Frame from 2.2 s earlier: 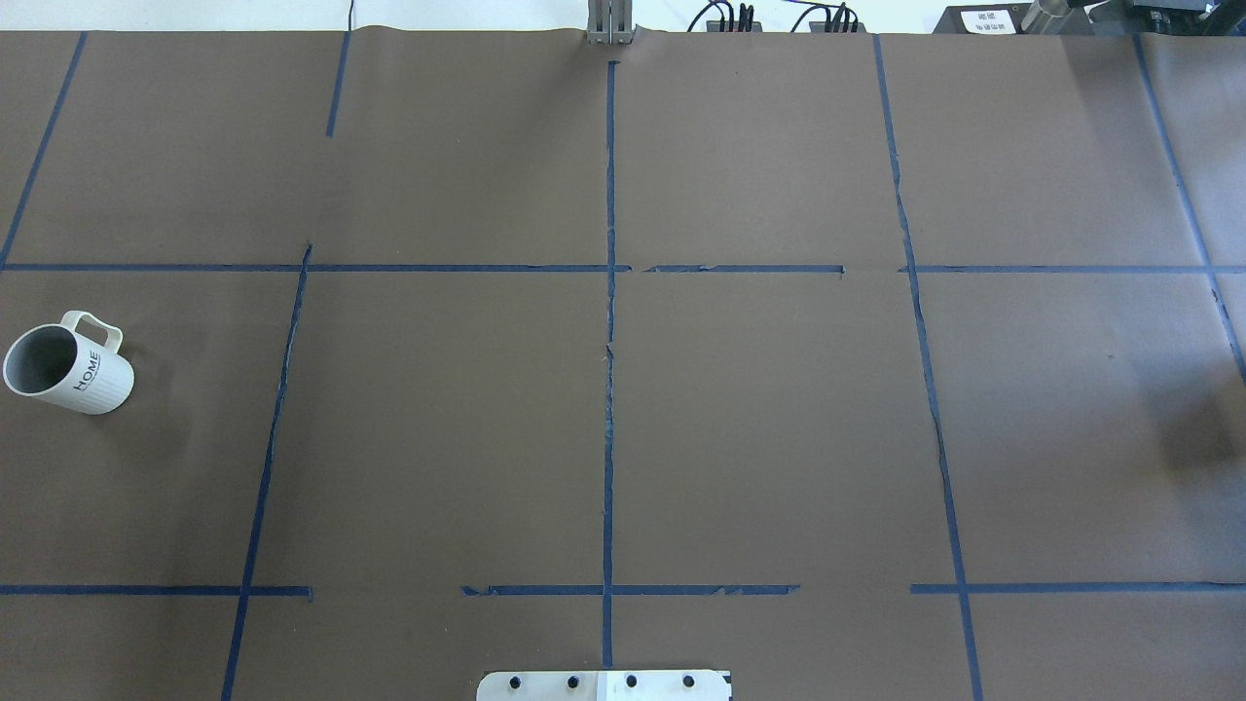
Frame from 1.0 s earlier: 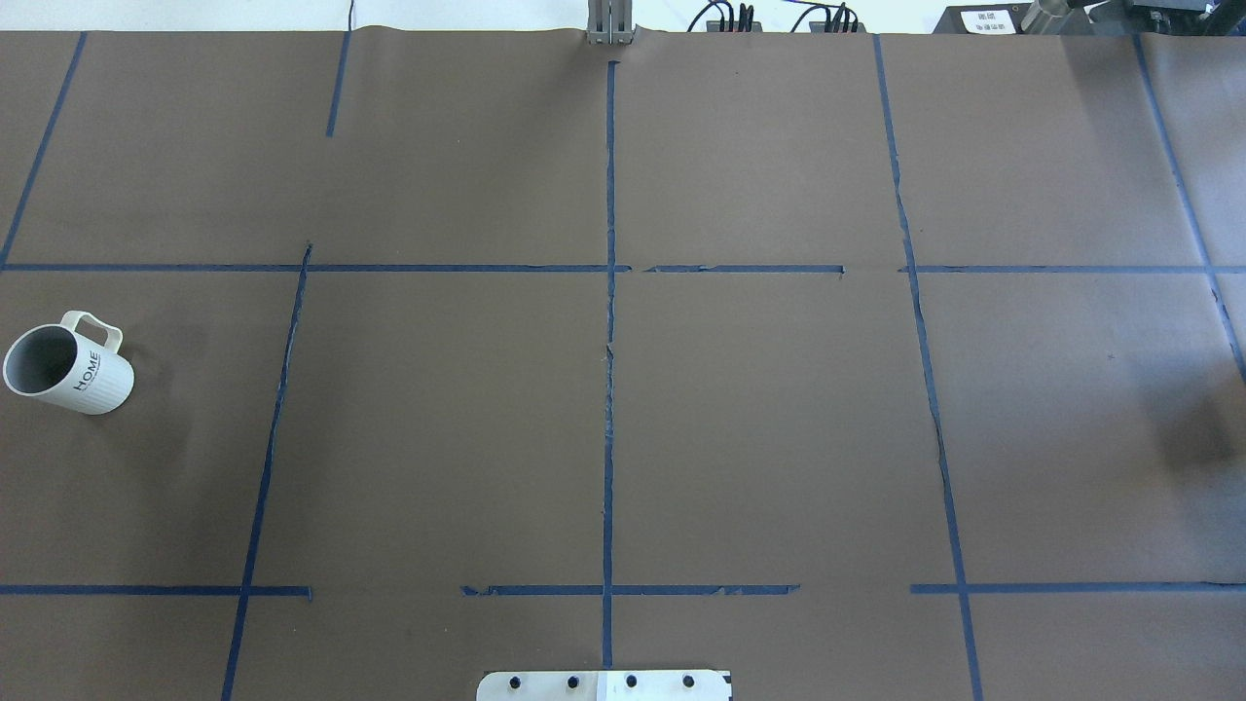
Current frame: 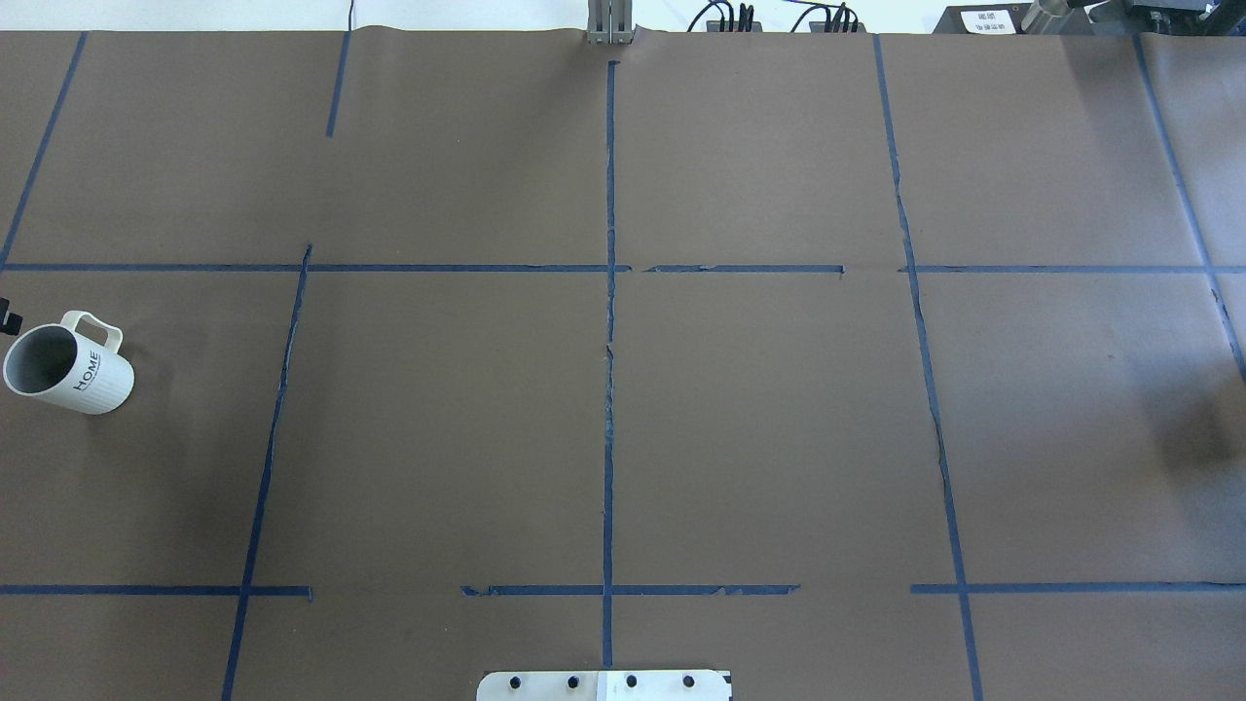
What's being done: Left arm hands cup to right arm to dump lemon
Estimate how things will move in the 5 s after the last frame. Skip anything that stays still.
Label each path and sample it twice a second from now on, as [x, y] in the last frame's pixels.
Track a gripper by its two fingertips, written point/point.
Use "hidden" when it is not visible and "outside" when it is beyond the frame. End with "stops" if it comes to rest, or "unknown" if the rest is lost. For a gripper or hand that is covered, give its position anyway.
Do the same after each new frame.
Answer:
white mug: [70, 366] [70, 366] [71, 366] [76, 355] [104, 304] [187, 240] [335, 198] [437, 195] [497, 196] [531, 188] [558, 192]
robot's left gripper: outside/[15, 328] outside/[49, 361] outside/[42, 367] [29, 355]/[33, 355] [55, 298]/[58, 298] [157, 218]/[160, 218] [292, 207]/[295, 205] [412, 210]/[415, 208] [467, 216]/[470, 214] [494, 208]/[496, 205] [521, 214]/[523, 211]
robot's right gripper: outside outside outside outside outside [1212, 221]/outside [1058, 170]/[1103, 126] [904, 177]/[944, 127] [688, 228]/[737, 173] [601, 254]/[656, 196] [588, 260]/[644, 201]

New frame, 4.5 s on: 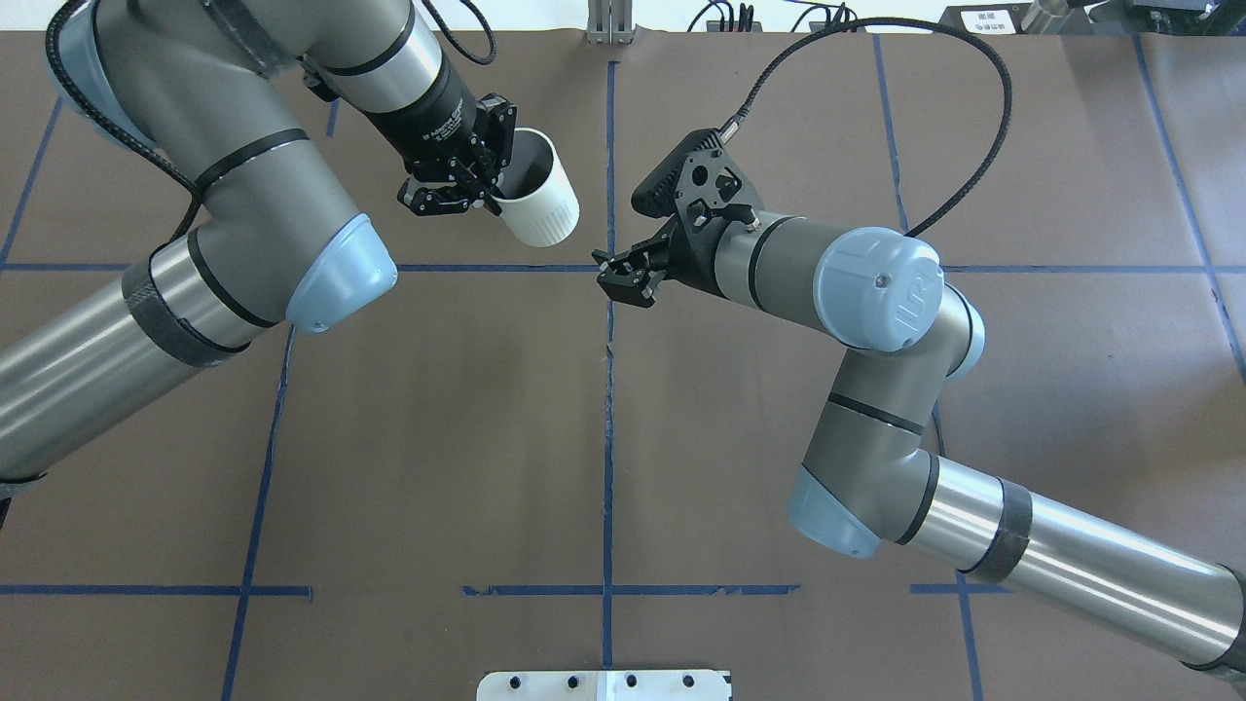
white mug: [533, 187] [560, 192] [582, 200] [603, 208] [609, 208] [611, 207] [613, 207] [619, 207] [653, 194] [782, 167] [957, 184]
robot's left gripper: [495, 208]/[498, 205] [523, 214]/[525, 211] [546, 229]/[548, 226] [566, 238]/[569, 235] [578, 241]/[580, 238] [583, 240]/[587, 237] [546, 237]/[585, 201] [423, 212]/[497, 152] [301, 222]/[378, 191] [141, 211]/[217, 209] [55, 217]/[132, 221]
robot's right gripper: [599, 255]/[655, 197] [587, 260]/[644, 202] [584, 261]/[641, 203] [584, 262]/[640, 204] [584, 263]/[640, 204] [583, 258]/[636, 204] [587, 257]/[638, 205] [597, 260]/[646, 208] [633, 244]/[683, 195] [754, 214]/[809, 173] [900, 208]/[963, 181]

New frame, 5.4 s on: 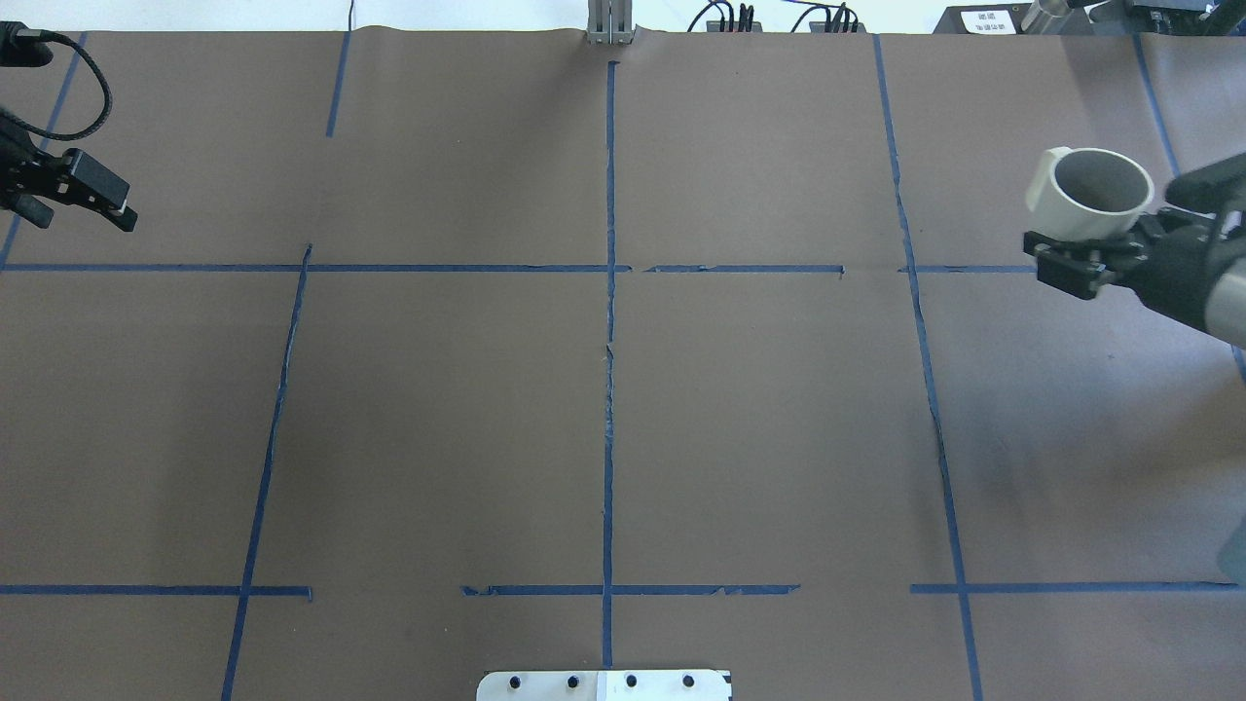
white mug: [1086, 199] [1207, 257] hidden hidden hidden hidden hidden hidden hidden hidden hidden
robot's right gripper: [1037, 242]/[1104, 220] [1202, 296]/outside outside outside outside outside outside outside outside outside outside

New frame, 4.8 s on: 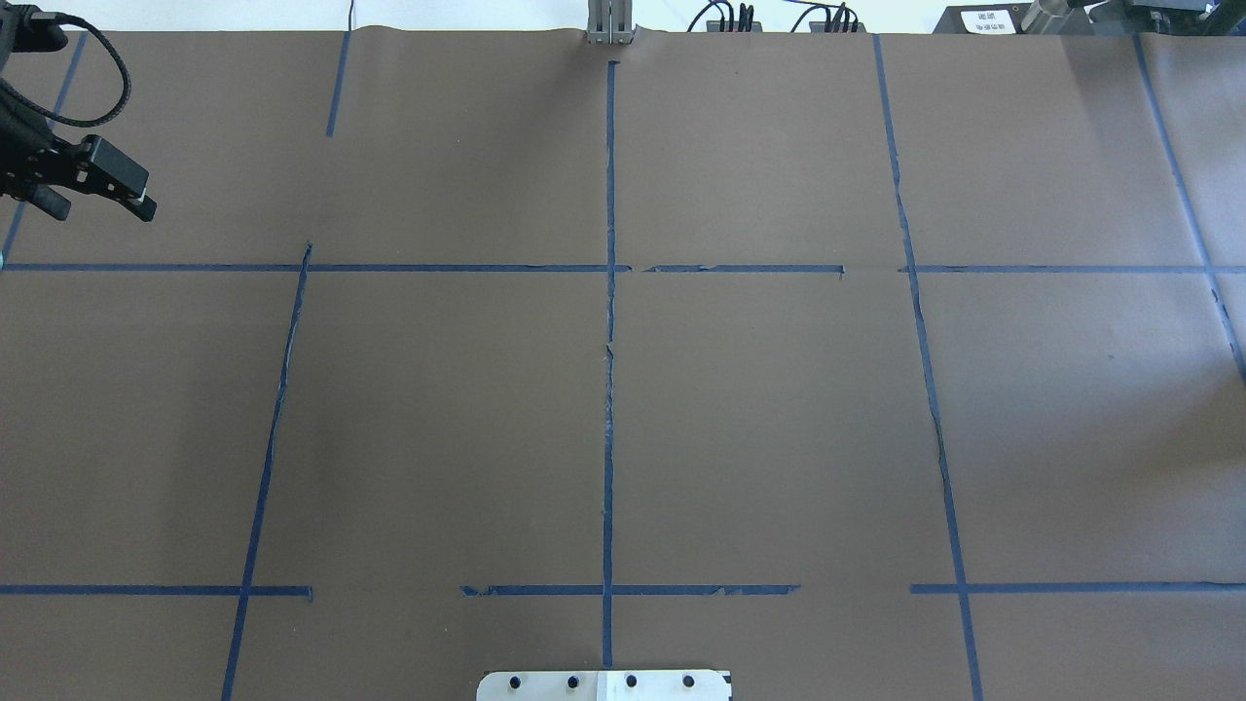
white mug: hidden hidden hidden hidden [1236, 156] [1137, 161] [997, 174] [829, 195] [743, 211] [671, 226] [599, 241]
robot's left gripper: [69, 213]/[149, 215] [71, 216]/[151, 217] [72, 216]/[151, 218] [72, 217]/[151, 219] [71, 218]/[151, 219] [74, 217]/[153, 219] [120, 231]/[199, 240] [227, 234]/[306, 235] [336, 226]/[416, 208] [432, 248]/[512, 219] [482, 266]/[560, 235]
robot's right gripper: outside outside outside outside outside [1102, 173]/[1143, 181] [925, 198]/[983, 189] [769, 232]/[831, 209] [661, 258]/[720, 224] [592, 263]/[653, 229] [567, 274]/[631, 244]

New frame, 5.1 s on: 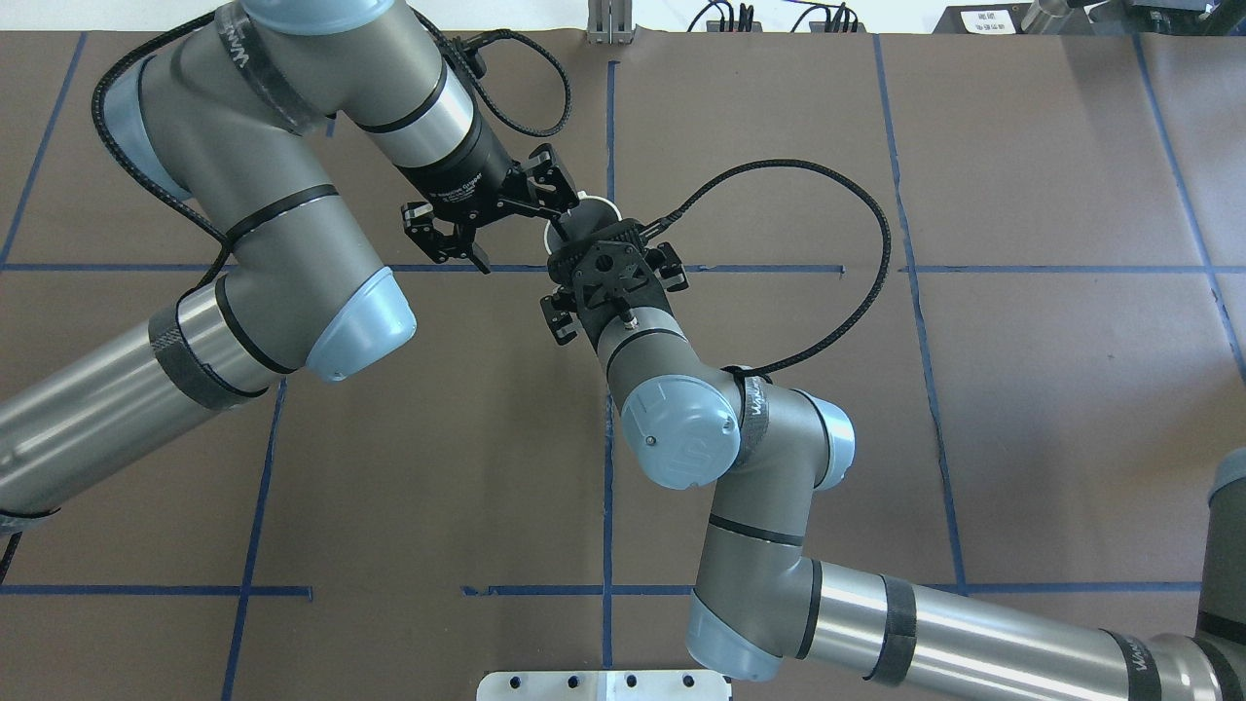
robot's left gripper: [487, 265]/[563, 234] [496, 265]/[564, 235] [518, 261]/[576, 237] [527, 265]/[577, 245] [537, 267]/[569, 254] [546, 276]/[568, 268] [555, 274]/[559, 272] stops

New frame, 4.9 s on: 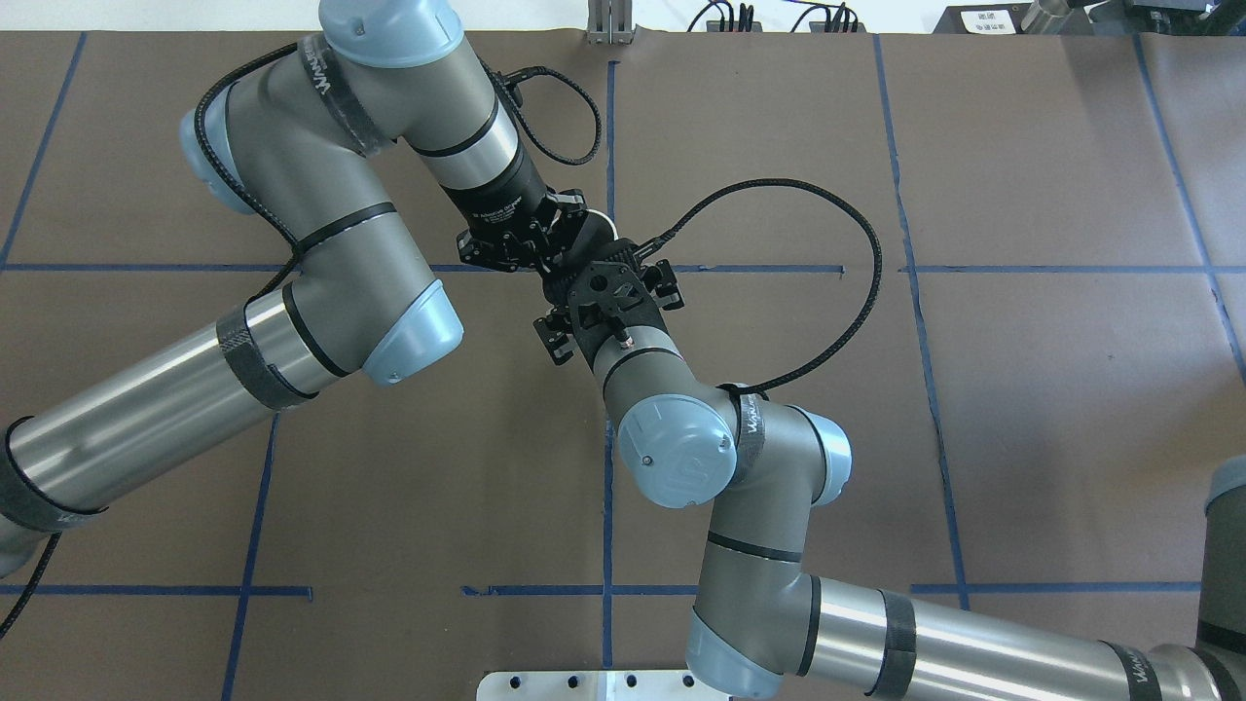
white mug: [582, 255] [576, 251] [545, 228] [436, 234] [328, 239] [157, 331] [117, 360] [103, 376] stops
robot's left gripper: [551, 276]/[555, 275] [546, 275]/[550, 273] [510, 232]/[513, 231] [407, 211]/[411, 210] [264, 238]/[268, 237] [117, 330]/[121, 330] [64, 368]/[68, 368] [53, 371]/[74, 370] outside/[27, 332] outside outside
robot's right gripper: [558, 298]/[628, 264] [559, 300]/[630, 267] [559, 306]/[628, 272] [566, 286]/[636, 253] [630, 238]/[697, 210] [760, 190]/[828, 173] [884, 170]/[949, 153] [982, 158]/[1045, 134] [1086, 171]/[1148, 144] outside outside

